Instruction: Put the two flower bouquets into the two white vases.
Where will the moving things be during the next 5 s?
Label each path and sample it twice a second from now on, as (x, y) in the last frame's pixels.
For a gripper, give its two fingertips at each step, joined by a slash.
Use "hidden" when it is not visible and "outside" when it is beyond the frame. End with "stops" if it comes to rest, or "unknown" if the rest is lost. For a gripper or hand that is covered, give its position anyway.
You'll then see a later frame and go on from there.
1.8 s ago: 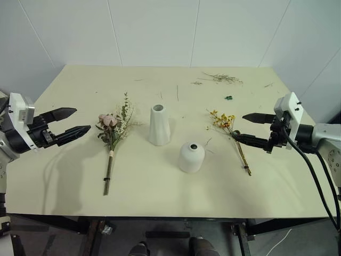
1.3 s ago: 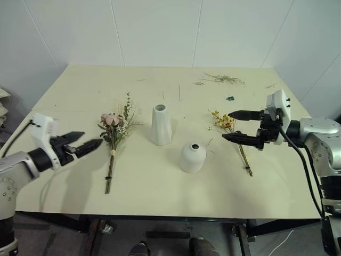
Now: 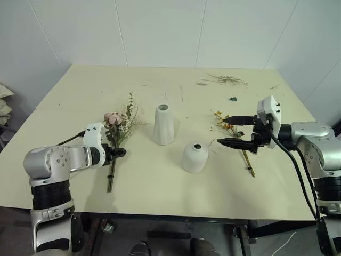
pink rose bouquet: (118, 135) (121, 100) (124, 56) (128, 12) (143, 20) (152, 30) (157, 40) (164, 51) (165, 68) (165, 70) (158, 70)
left gripper: (123, 153)/(126, 151) (127, 116)/(130, 115) (133, 70)/(136, 70) (139, 24)/(142, 25) (153, 37)/(156, 39) (160, 51)/(163, 53) (164, 62)/(167, 64) (168, 76)/(172, 78) (172, 92)/(175, 93) (151, 99)/(159, 115) (121, 111)/(126, 131)
right gripper: (222, 121)/(217, 140) (232, 121)/(226, 141) (245, 121)/(236, 142) (257, 121)/(247, 143) (264, 123)/(253, 146) (266, 124)/(254, 146) (266, 125)/(253, 147) (265, 124)/(253, 147) (262, 125)/(249, 147) (256, 125)/(245, 146) (253, 145)/(239, 157)

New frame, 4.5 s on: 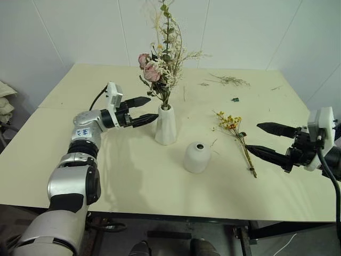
pink rose bouquet: (165, 70) (158, 70) (158, 70) (158, 70) (157, 70) stops
yellow flower bouquet: (238, 138) (233, 136) (233, 136) (233, 136) (229, 127) (221, 87) (241, 48) (212, 63) (188, 77) (188, 85) (188, 92)
left gripper: (151, 99)/(159, 115) (121, 111)/(126, 131) (113, 122)/(113, 145) (106, 130)/(101, 155) (108, 127)/(104, 152) (111, 122)/(107, 146) (115, 119)/(111, 142) (117, 120)/(113, 142) stops
right gripper: (256, 125)/(245, 146) (253, 145)/(239, 157) (244, 149)/(236, 156) (237, 154)/(234, 155) (237, 145)/(235, 146) (229, 114)/(227, 116) (230, 87)/(228, 89) (209, 104)/(207, 106) (191, 118)/(189, 120) (190, 121)/(188, 123) (191, 124)/(189, 127)

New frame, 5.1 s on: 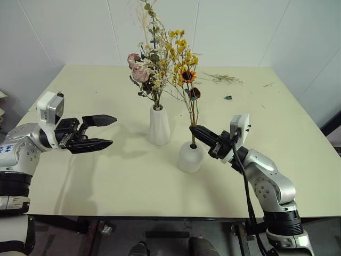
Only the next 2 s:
yellow flower bouquet: (188, 93) (187, 100) (187, 110) (186, 119) (187, 119)
left gripper: (117, 119)/(113, 142) (118, 119)/(113, 142) (119, 119)/(114, 142) (117, 119)/(113, 141) (103, 116)/(103, 137)
right gripper: (192, 125)/(189, 127) (191, 130)/(188, 132) (193, 136)/(189, 140) (207, 137)/(196, 153) (252, 136)/(242, 158)

